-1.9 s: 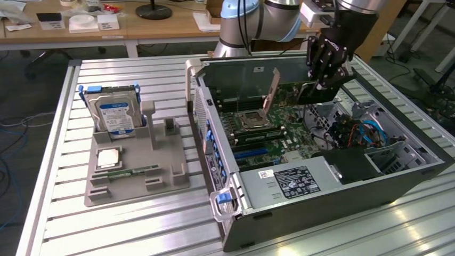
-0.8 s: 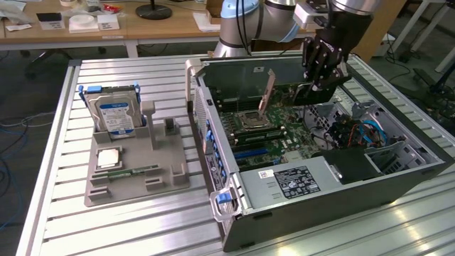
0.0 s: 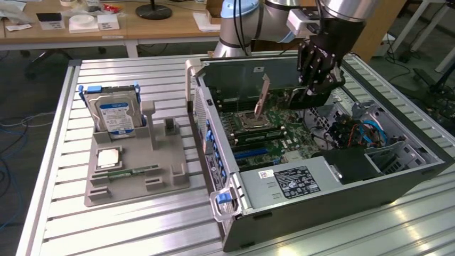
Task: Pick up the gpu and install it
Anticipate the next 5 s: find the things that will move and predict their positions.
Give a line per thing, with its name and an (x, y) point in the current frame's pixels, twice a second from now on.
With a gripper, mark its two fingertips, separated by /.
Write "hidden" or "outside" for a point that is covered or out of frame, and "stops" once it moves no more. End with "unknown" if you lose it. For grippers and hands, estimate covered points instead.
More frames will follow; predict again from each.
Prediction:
graphics card with metal bracket: (294, 99) (292, 100) (290, 102) (290, 103) (290, 103) (289, 103) (288, 105) (286, 107) (284, 110) (282, 112) (280, 114)
gripper: (300, 94)/(304, 99) (297, 97)/(301, 102) (296, 98)/(300, 103) (296, 98)/(300, 103) (296, 98)/(300, 104) (296, 99)/(299, 104) (295, 100)/(298, 106) (293, 103)/(296, 108) (290, 105)/(294, 111) (288, 107)/(291, 113) (287, 110)/(290, 115)

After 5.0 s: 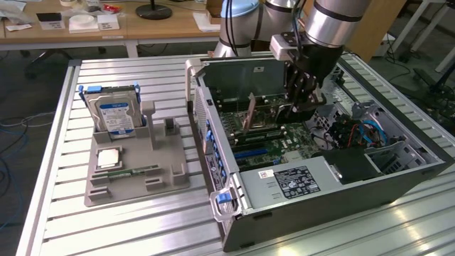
graphics card with metal bracket: (280, 114) (278, 115) (276, 117) (274, 119) (272, 120) (272, 120) (272, 120) (271, 121) (270, 121) (269, 123) (268, 125)
gripper: (287, 110)/(290, 115) (285, 112)/(288, 117) (277, 117)/(280, 122) (277, 117)/(280, 122) (277, 117)/(280, 122) (277, 117)/(280, 122) (277, 117)/(280, 122) (277, 117)/(280, 122) (277, 117)/(280, 123) (276, 118)/(279, 124) (274, 120)/(277, 126)

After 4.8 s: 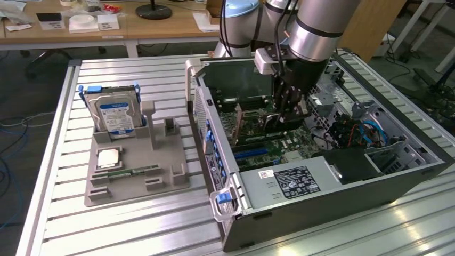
graphics card with metal bracket: (269, 124) (267, 126) (265, 130) (263, 134) stops
gripper: (275, 119)/(278, 125) (273, 122)/(276, 128) (273, 123)/(275, 129) (272, 126)/(275, 131) (268, 131)/(271, 137) stops

